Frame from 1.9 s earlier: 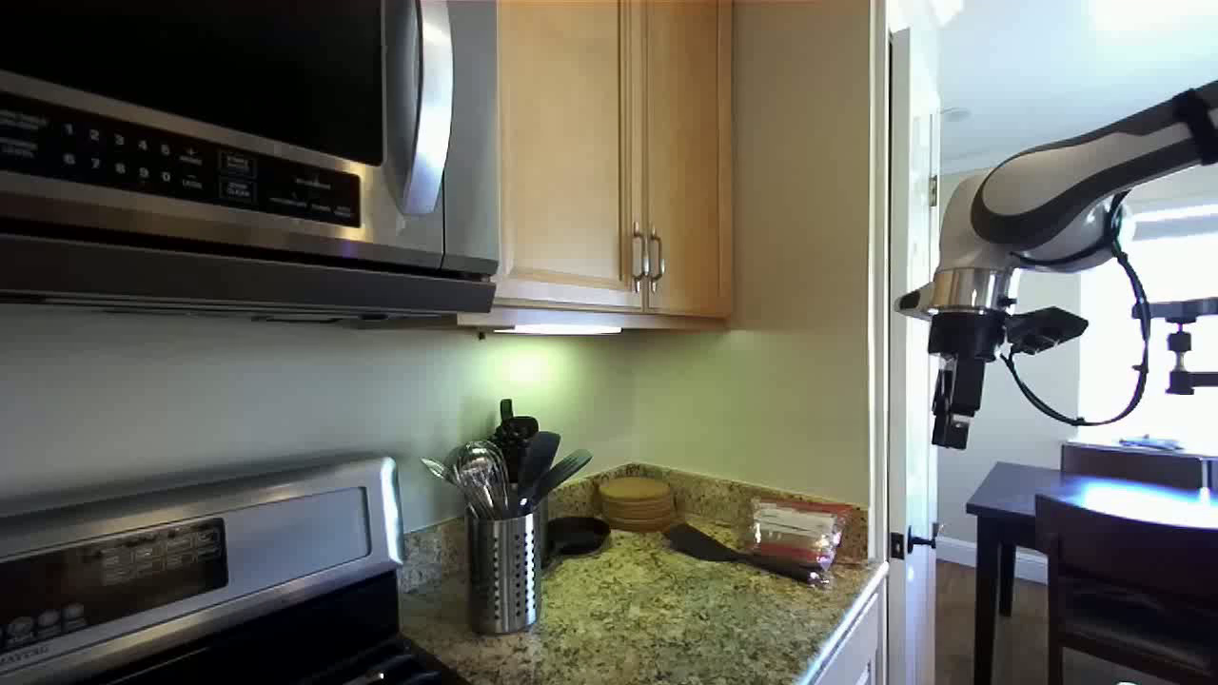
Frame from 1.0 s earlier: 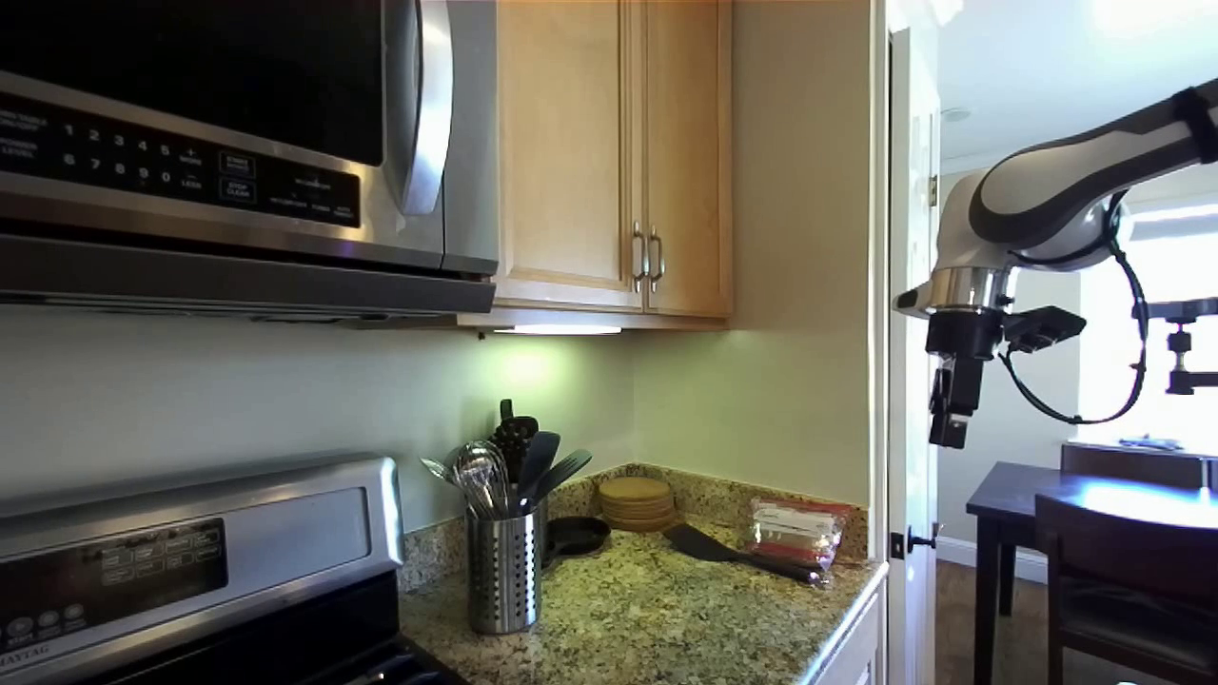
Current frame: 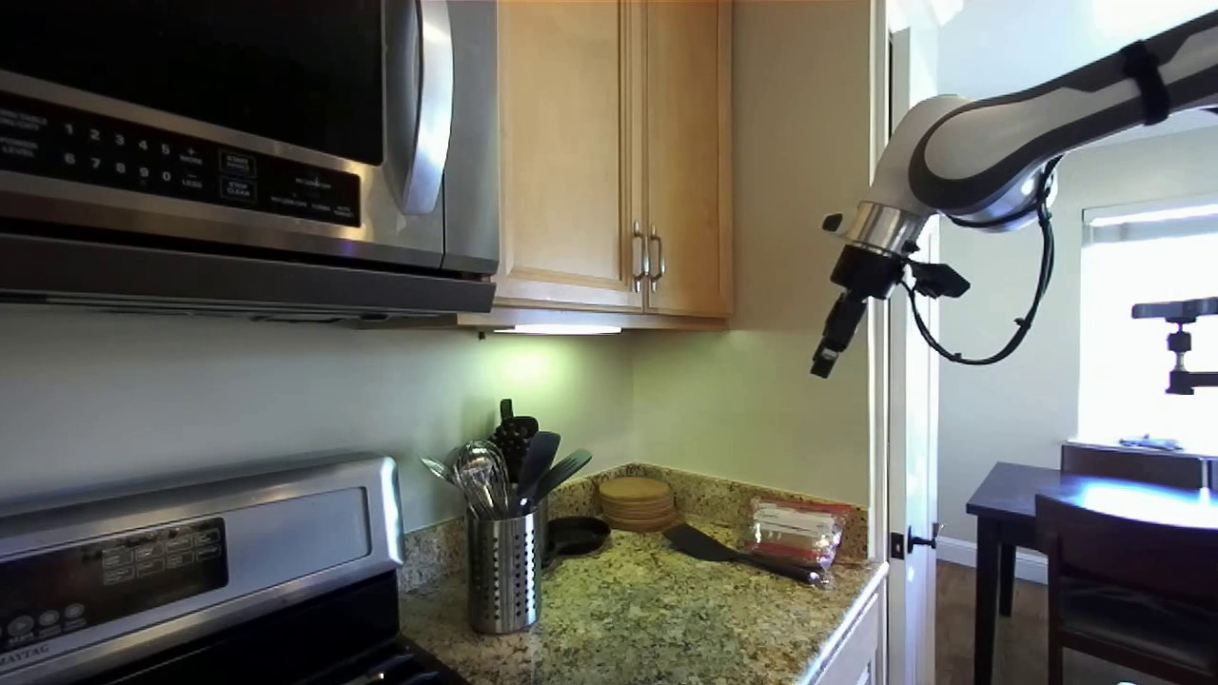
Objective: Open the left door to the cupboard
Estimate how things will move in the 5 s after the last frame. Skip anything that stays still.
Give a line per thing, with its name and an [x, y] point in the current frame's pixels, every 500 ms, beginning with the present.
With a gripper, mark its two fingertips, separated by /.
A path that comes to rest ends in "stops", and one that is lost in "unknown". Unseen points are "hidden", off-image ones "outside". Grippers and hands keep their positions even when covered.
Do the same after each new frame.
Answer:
gripper: [821, 361]/[821, 374] [755, 333]/[737, 341] [753, 334]/[734, 342] [741, 326]/[717, 330] [709, 294]/[678, 293] [682, 278]/[649, 274] [669, 260]/[636, 255] [659, 255]/[631, 251] [649, 255]/[637, 253] stops

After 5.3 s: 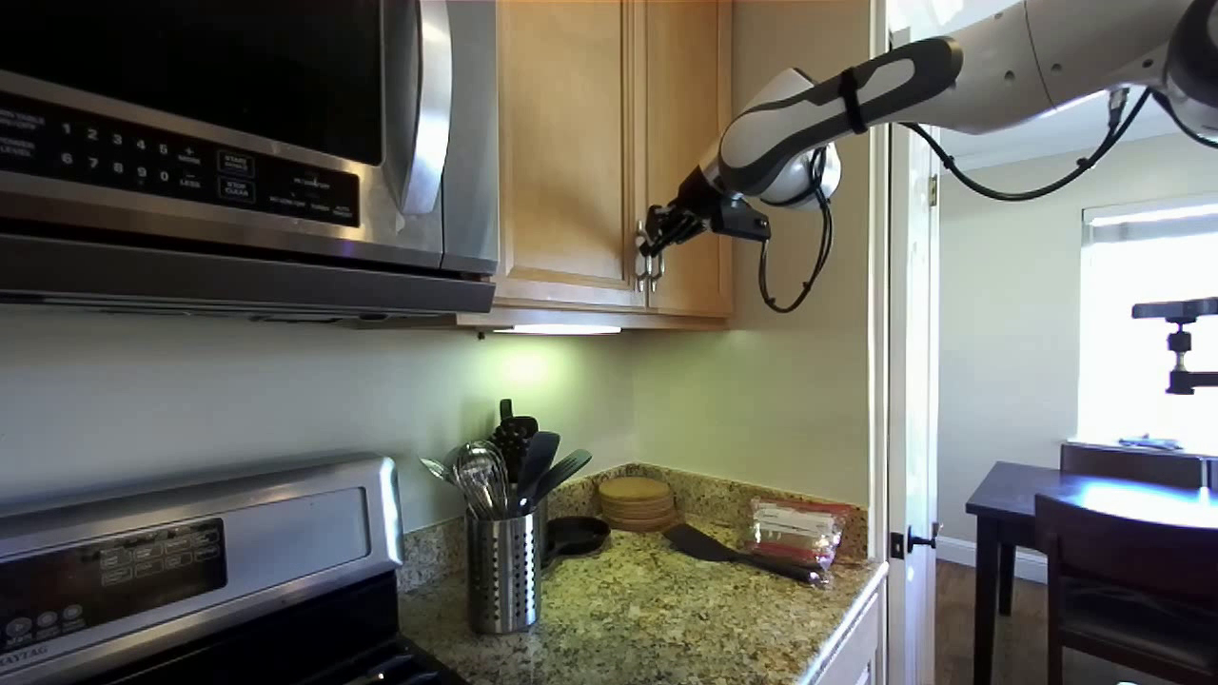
wooden cupboard door with metal handle: [571, 152] [585, 152] [603, 151] [617, 149] [622, 148] [621, 149] [622, 149] [622, 148] [622, 148] [619, 148] [605, 146]
gripper: [651, 253]/[645, 252] [675, 247]/[669, 246] [707, 235]/[702, 234] [720, 214]/[717, 213] [719, 190]/[717, 187] [740, 237]/[738, 228] [781, 277]/[774, 264] [772, 297]/[757, 288] [736, 262]/[718, 248] [716, 239]/[702, 220] [699, 226]/[696, 205]

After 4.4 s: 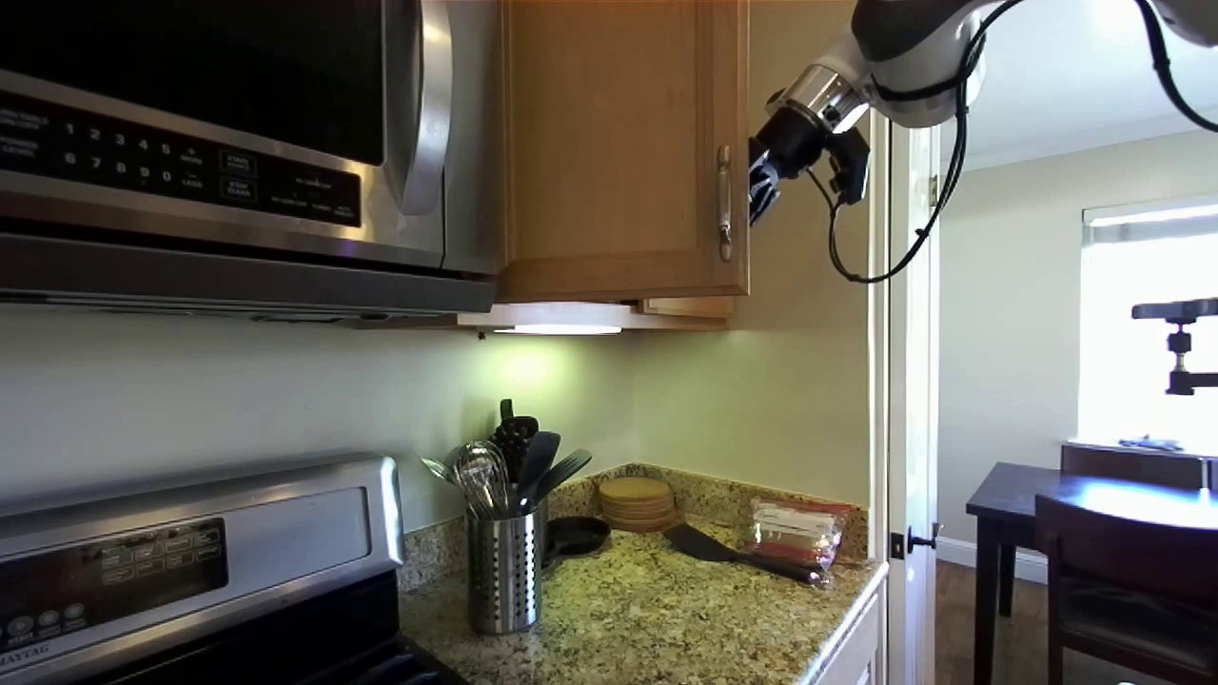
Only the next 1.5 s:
wooden cupboard door with metal handle: [622, 148] [608, 146] [594, 144] [578, 143]
gripper: [719, 241]/[704, 223] [702, 231]/[697, 211] [680, 206]/[687, 182] [674, 220]/[683, 199]

